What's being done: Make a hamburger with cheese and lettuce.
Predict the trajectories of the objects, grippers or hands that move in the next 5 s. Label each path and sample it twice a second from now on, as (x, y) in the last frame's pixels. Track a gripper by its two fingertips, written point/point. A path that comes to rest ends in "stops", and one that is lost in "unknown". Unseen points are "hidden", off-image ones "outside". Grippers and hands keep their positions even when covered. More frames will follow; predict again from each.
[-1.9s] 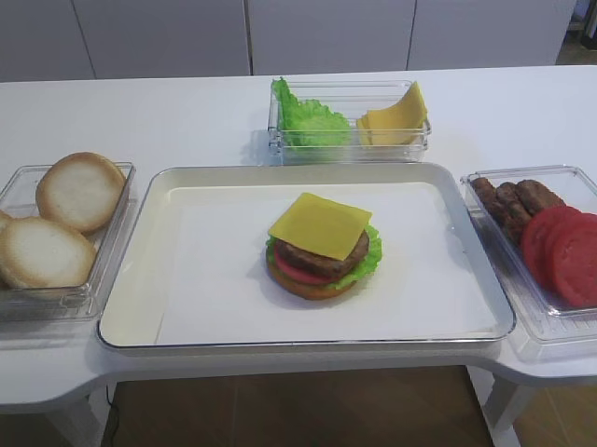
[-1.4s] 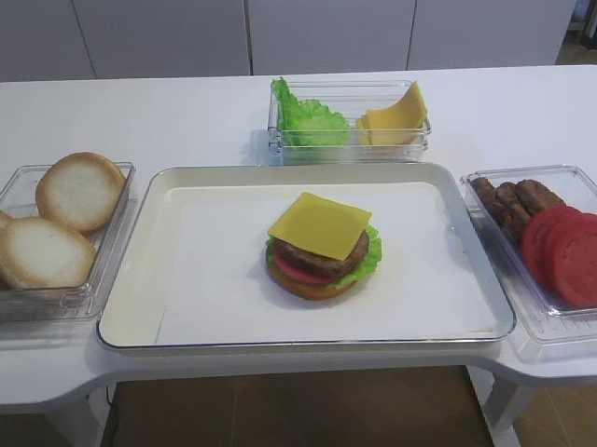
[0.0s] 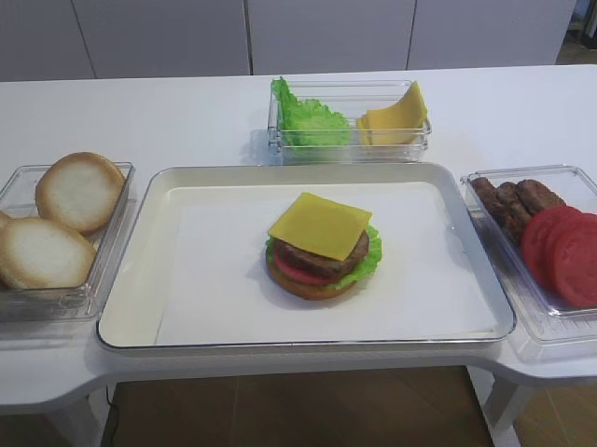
sesame top bun: (1, 246) (1, 246) (1, 246) (2, 244) (3, 243) (3, 241) (2, 229) (1, 177) (24, 132) (113, 122) (232, 130)
black robot gripper: outside outside outside outside outside outside outside outside outside (83, 104)/(100, 93) (230, 122)/(234, 108)

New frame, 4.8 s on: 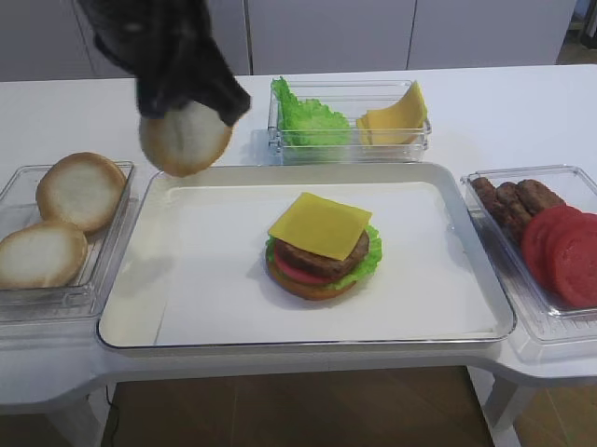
sesame top bun: (186, 134) (248, 129) hidden hidden hidden hidden hidden hidden hidden (313, 158) (303, 176)
black robot gripper: (155, 115)/(179, 106) (277, 130)/(275, 111) (317, 147)/(317, 122) (329, 164)/(329, 137) (334, 151)/(334, 123) (337, 139)/(337, 111) (341, 169)/(341, 141) (339, 187)/(339, 159) (332, 181)/(332, 152) (325, 174)/(325, 146) (312, 190)/(312, 161)

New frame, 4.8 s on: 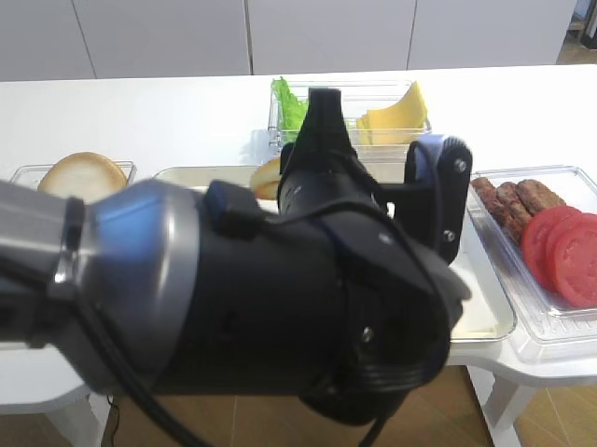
sesame top bun: (296, 179) (313, 172) (321, 190) (320, 197) (320, 204) (321, 212) (332, 225) (336, 233) (333, 232) (330, 229) (326, 223)
black robot gripper: (305, 193)/(305, 164) (322, 186)/(322, 158) (332, 205)/(332, 177) (332, 212)/(332, 184) (331, 219)/(331, 191) (332, 227)/(332, 199) (347, 239)/(347, 210) (350, 246)/(350, 214) (344, 243)/(344, 209) (338, 239)/(338, 204) (329, 235)/(329, 200)

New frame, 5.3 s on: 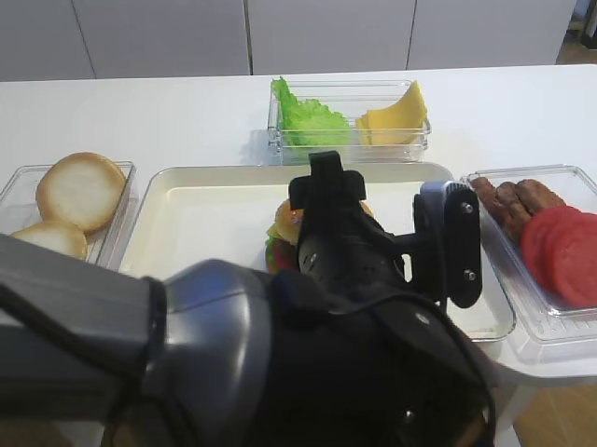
black robot gripper: (325, 232)/(325, 197) (321, 229)/(321, 194) (317, 227)/(316, 190) (319, 230)/(318, 188) (321, 232)/(320, 186) (292, 213)/(295, 170) (223, 165)/(236, 136) (168, 128)/(189, 109) outside outside outside

